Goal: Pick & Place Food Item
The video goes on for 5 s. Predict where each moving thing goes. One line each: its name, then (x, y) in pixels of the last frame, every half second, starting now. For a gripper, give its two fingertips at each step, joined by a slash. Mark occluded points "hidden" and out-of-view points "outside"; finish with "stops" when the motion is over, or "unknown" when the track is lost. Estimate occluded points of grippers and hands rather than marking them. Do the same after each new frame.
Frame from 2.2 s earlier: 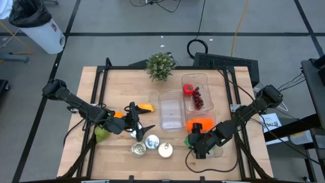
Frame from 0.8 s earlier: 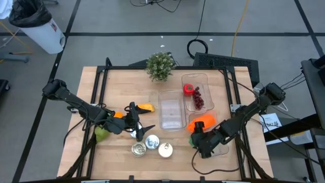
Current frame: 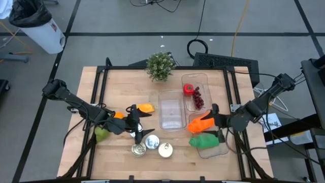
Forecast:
yellow mango: (145, 108) (145, 108) (145, 108) (145, 108) (146, 108) (146, 108) (146, 107) (147, 103) (157, 99) (165, 101) (165, 101)
robot's left gripper: (152, 115)/(155, 129) (150, 114)/(154, 127) (142, 102)/(147, 112) (143, 103)/(146, 114) (143, 106)/(146, 116) (144, 106)/(146, 116) (140, 105)/(142, 111) (147, 102)/(148, 109) (157, 91)/(160, 99) (163, 93)/(165, 99) (164, 93)/(166, 99)
robot's right gripper: (202, 131)/(200, 120) (202, 119)/(203, 110) (201, 119)/(203, 109) (201, 119)/(203, 109) (202, 119)/(203, 109) (202, 119)/(203, 109) (202, 119)/(203, 109) (201, 119)/(203, 109) (194, 117)/(195, 108) (182, 109)/(184, 100) (173, 107)/(175, 96)

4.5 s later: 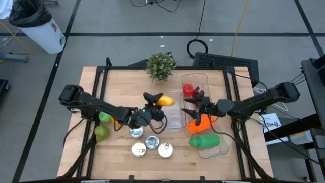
yellow mango: (165, 101) (165, 101) (165, 101) (164, 103) (169, 100) (184, 97) (200, 93) (196, 97) (192, 101) stops
robot's left gripper: (163, 93)/(165, 99) (164, 93)/(166, 99) (164, 94)/(166, 100) (162, 95)/(166, 103) (159, 100)/(166, 112) (149, 99)/(154, 113) (139, 93)/(143, 104) (139, 92)/(144, 103) (139, 92)/(144, 103) (139, 93)/(144, 104) (141, 108)/(145, 119)
robot's right gripper: (182, 109)/(184, 100) (173, 107)/(175, 96) (163, 105)/(165, 95) (163, 105)/(164, 98) (166, 105)/(168, 99) (186, 96)/(190, 90) (196, 94)/(201, 90) (193, 102)/(197, 96) (192, 103)/(198, 94) (194, 106)/(198, 96) (195, 108)/(198, 97)

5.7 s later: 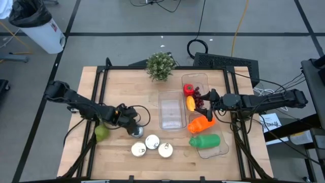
small silver can: (137, 131) (136, 129) (135, 125) (135, 125) (135, 125) (135, 123) (132, 114) (134, 110) (139, 117) (139, 118) (139, 115)
robot's left gripper: (132, 113)/(137, 124) (130, 113)/(134, 123) (130, 109)/(134, 120) (129, 108)/(132, 119) (131, 108)/(134, 118) (131, 108)/(134, 118) (127, 99)/(131, 109) (124, 95)/(130, 104) (134, 109)/(139, 117) (133, 107)/(137, 116) (128, 100)/(134, 109)

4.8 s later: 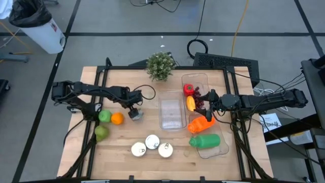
small silver can: (137, 114) (141, 116) (141, 116) (140, 115) (138, 109) (139, 106) (138, 103) (135, 103) (134, 103) (138, 102) (147, 101)
robot's left gripper: (130, 102)/(134, 111) (127, 97)/(133, 106) (135, 105)/(138, 113) (133, 103)/(137, 111) (129, 97)/(134, 105) (127, 93)/(133, 101) (122, 84)/(129, 92) (130, 92)/(134, 101) (130, 98)/(133, 108) (134, 101)/(136, 108) (142, 101)/(143, 105)

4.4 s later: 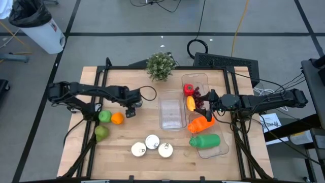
small silver can: (136, 102) (146, 101) (155, 101) (169, 109) (170, 107) (171, 108) (171, 108) (173, 109) stops
robot's left gripper: (131, 101)/(134, 109) (141, 102)/(142, 106) (154, 98)/(155, 103) (169, 107)/(168, 111) (170, 104)/(170, 110) (170, 106)/(170, 112) (170, 103)/(170, 111) (170, 102)/(171, 112) (172, 105)/(173, 114) (164, 102)/(166, 111) (162, 102)/(163, 109)
robot's right gripper: (194, 109)/(197, 98) (194, 109)/(197, 98) (194, 109)/(197, 98) (194, 109)/(197, 98) (194, 109)/(197, 98) (194, 109)/(197, 98) (194, 109)/(197, 98) (194, 109)/(197, 98) (194, 109)/(197, 99) (182, 115)/(184, 104) (173, 114)/(176, 103)

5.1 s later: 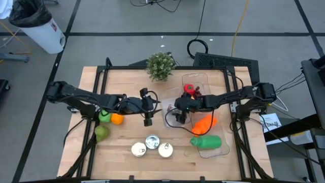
small silver can: (174, 110) (174, 110) (173, 103) (175, 104) (175, 110) stops
orange fruit: (117, 118) (117, 118) (117, 118) (117, 118) (117, 118) (117, 118) hidden (117, 118) (117, 118) (123, 117) (132, 117)
green apple: (105, 116) (105, 116) (105, 116) (105, 116) (105, 116) (105, 116) hidden hidden hidden hidden (115, 109)
robot's left gripper: (161, 102)/(162, 109) (160, 104)/(161, 109) (160, 104)/(161, 110) (160, 103)/(161, 110) (160, 104)/(161, 109) (156, 107)/(157, 112) (130, 112)/(132, 115) (103, 113)/(107, 114) (103, 116)/(107, 116) (103, 117)/(107, 118) (121, 111)/(125, 113)
robot's right gripper: (172, 114)/(176, 103) (174, 111)/(175, 107) (174, 105)/(174, 100) (175, 109)/(174, 98) (173, 117)/(173, 105) (185, 120)/(186, 107) (195, 121)/(195, 108) stops

